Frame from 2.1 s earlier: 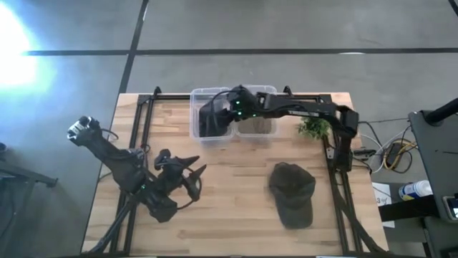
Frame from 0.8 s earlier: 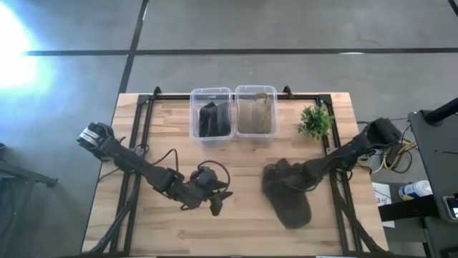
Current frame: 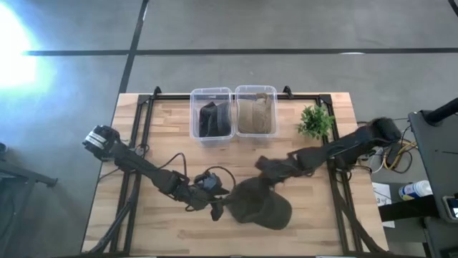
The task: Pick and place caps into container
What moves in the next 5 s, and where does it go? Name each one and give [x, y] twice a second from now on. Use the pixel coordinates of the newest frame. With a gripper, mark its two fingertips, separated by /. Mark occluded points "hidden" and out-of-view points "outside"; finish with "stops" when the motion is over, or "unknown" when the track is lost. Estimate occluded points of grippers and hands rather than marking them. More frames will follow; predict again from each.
black cap: [258, 204] [258, 204] [254, 207] [248, 213] [245, 209] [245, 195] [237, 163] [220, 119] [212, 115] stops
robot's left gripper: [229, 193]/[232, 200] [239, 200]/[242, 206] [231, 215]/[233, 222] [232, 215]/[234, 222] [231, 215]/[233, 221] [239, 200]/[242, 207] [209, 167]/[213, 174] [192, 155]/[196, 162] [187, 152]/[191, 159] [175, 141]/[178, 147] [172, 139]/[175, 146]
robot's right gripper: [249, 190]/[252, 186] [291, 210]/[297, 207] [283, 214]/[288, 213] [274, 224]/[278, 223] [263, 213]/[266, 212] [254, 203]/[254, 203] [251, 160]/[251, 160] [230, 115]/[230, 115] [211, 116]/[211, 116] [207, 113]/[210, 112] [210, 117]/[215, 112]

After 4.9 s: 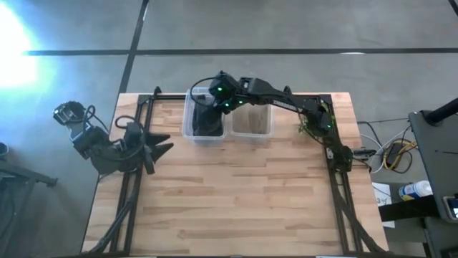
robot's left gripper: [170, 136]/[173, 143] [195, 156]/[193, 163] [193, 126]/[195, 129] [184, 134]/[184, 139] [182, 140]/[182, 145] [184, 149]/[185, 155] [180, 146]/[180, 152] [181, 147]/[180, 152] [181, 146]/[180, 152] [181, 148]/[181, 157] [181, 148]/[181, 156]
robot's right gripper: [208, 114]/[213, 110] [233, 139]/[236, 132] [272, 127]/[275, 121] [285, 142]/[284, 137] [284, 157]/[285, 152] [285, 159]/[285, 155] [292, 152]/[291, 147] stops

